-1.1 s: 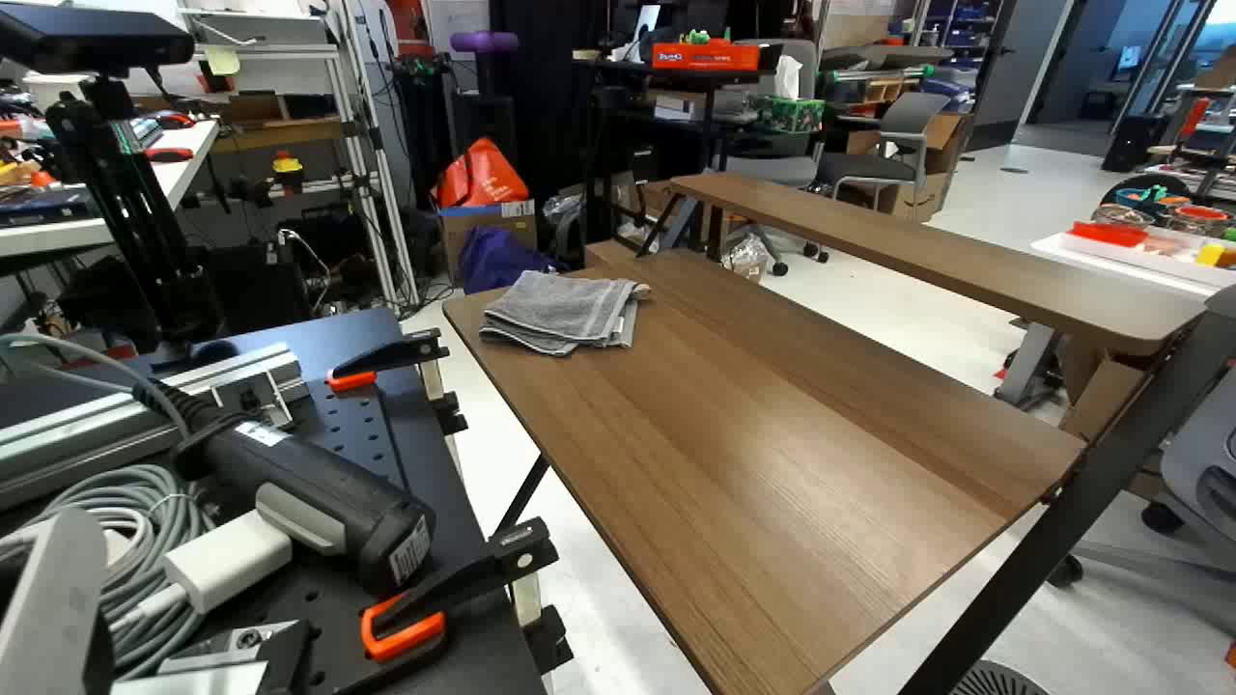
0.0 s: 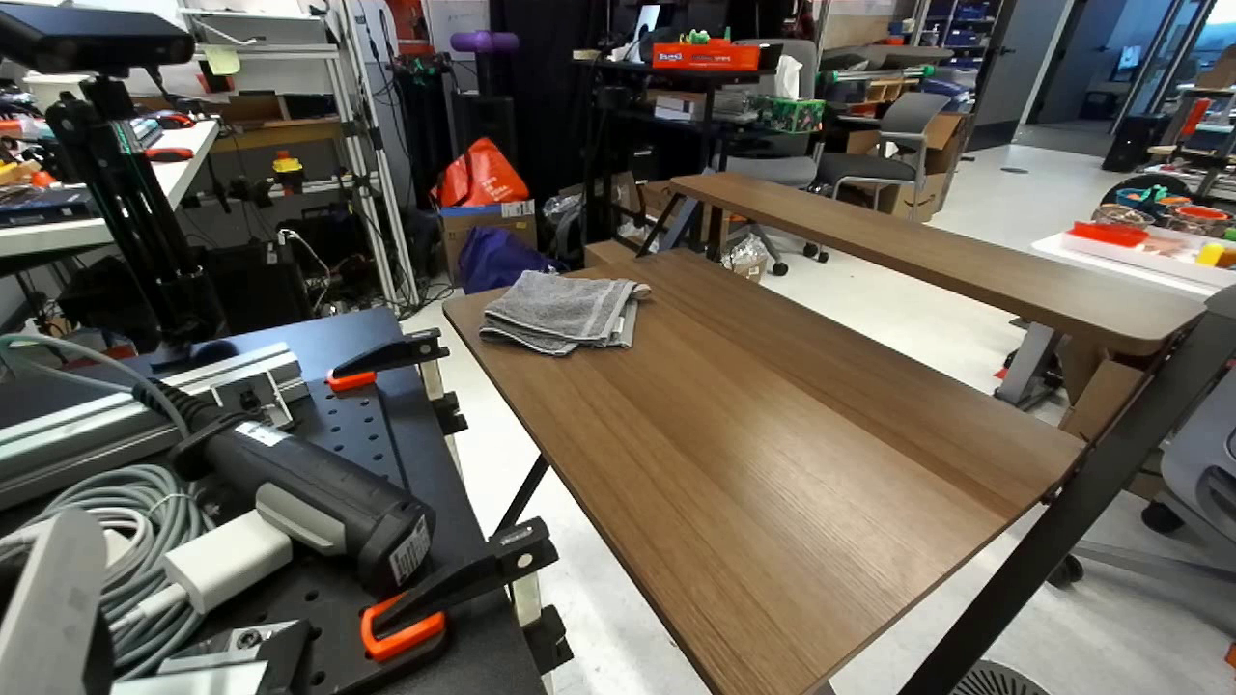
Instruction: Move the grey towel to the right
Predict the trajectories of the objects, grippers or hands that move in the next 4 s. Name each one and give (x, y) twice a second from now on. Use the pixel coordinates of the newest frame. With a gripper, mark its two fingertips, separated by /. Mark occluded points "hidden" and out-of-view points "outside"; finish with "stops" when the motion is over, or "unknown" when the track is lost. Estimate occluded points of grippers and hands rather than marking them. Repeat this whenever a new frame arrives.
grey towel: (562, 311) (562, 311) (562, 311) (562, 311) (563, 312) (563, 312) (579, 323) (637, 360) (695, 396)
robot gripper: outside outside outside (548, 254)/(544, 247) (563, 281)/(557, 267) (578, 307)/(571, 287) (604, 337)/(597, 310) (662, 378)/(657, 345) (719, 418)/(718, 380)

